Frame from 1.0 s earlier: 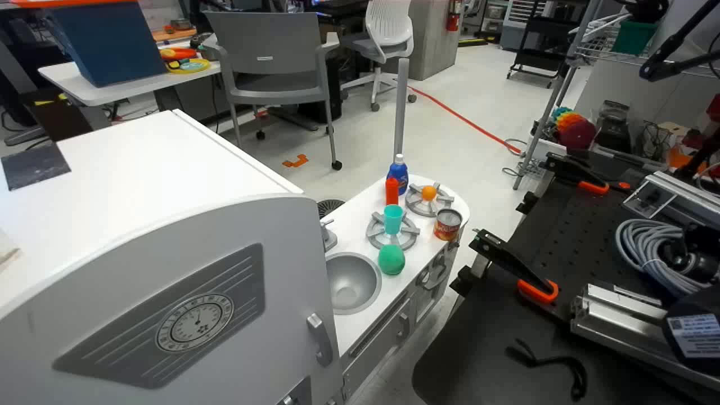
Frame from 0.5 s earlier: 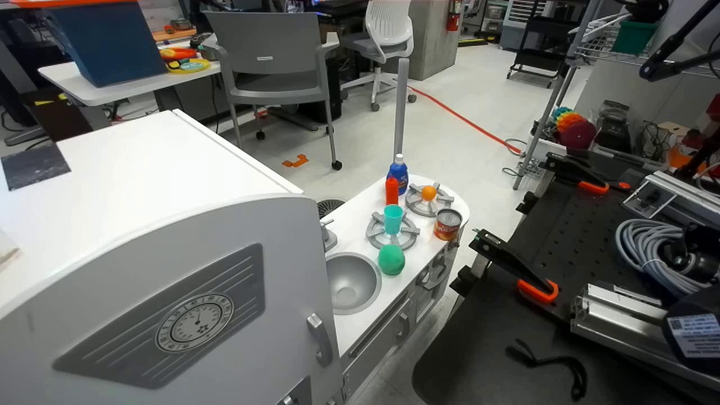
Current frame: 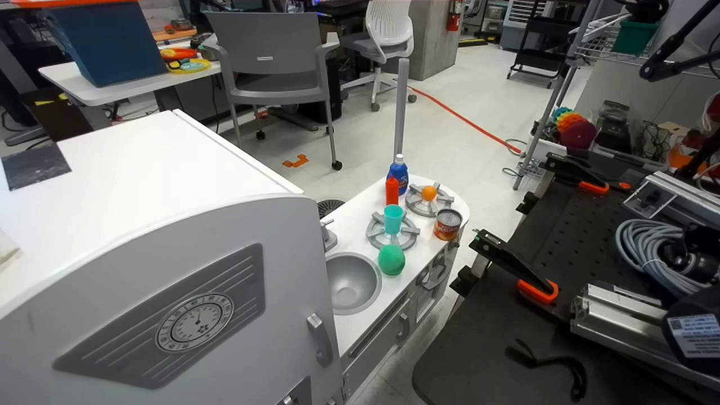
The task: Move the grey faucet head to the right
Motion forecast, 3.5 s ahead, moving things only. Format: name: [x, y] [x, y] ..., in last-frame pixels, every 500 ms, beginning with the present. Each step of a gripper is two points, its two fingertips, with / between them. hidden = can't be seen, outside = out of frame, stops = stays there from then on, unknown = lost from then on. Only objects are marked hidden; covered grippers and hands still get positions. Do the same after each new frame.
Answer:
gripper: outside [474, 96]/[426, 119] [410, 162]/[369, 181] [367, 211]/[331, 235] [353, 217]/[320, 242] [356, 212]/[325, 236] [371, 194]/[339, 214] [387, 161]/[356, 178]

